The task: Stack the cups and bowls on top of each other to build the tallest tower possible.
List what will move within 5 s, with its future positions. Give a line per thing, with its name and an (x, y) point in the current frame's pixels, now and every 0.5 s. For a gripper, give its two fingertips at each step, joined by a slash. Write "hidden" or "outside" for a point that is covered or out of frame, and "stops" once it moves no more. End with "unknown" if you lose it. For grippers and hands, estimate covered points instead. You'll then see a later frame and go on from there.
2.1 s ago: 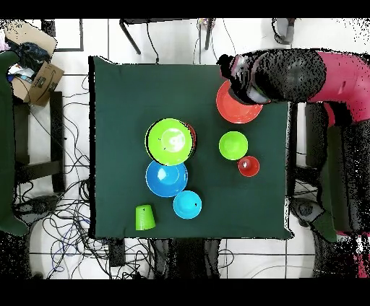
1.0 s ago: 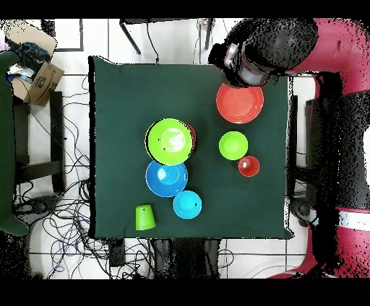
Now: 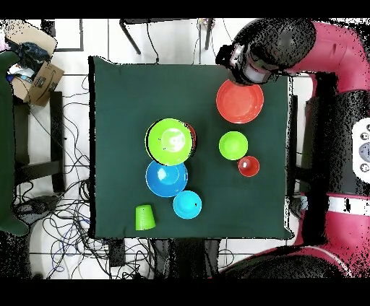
gripper: (233, 65)/(245, 71) (228, 50)/(239, 57) (223, 49)/(233, 56) (225, 53)/(236, 60) (224, 60)/(235, 66) (219, 63)/(230, 69) (217, 63)/(227, 68) (218, 66)/(229, 71) (220, 82)/(231, 86) (217, 87)/(228, 90) (218, 83)/(228, 87)

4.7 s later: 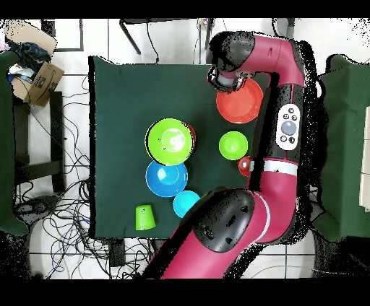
large red bowl: (240, 100) (240, 100) (240, 100) (240, 97) (240, 93) (243, 95) (250, 97) (249, 88) (243, 76) (231, 68) (211, 88)
gripper: (218, 86)/(228, 89) (218, 82)/(228, 86) (215, 82)/(225, 85) (209, 90)/(219, 93) (215, 96)/(225, 99) (219, 97)/(226, 99) (231, 91)/(231, 91) (227, 81)/(227, 81) (218, 67)/(218, 67) (207, 55)/(207, 55) (186, 75)/(186, 75)

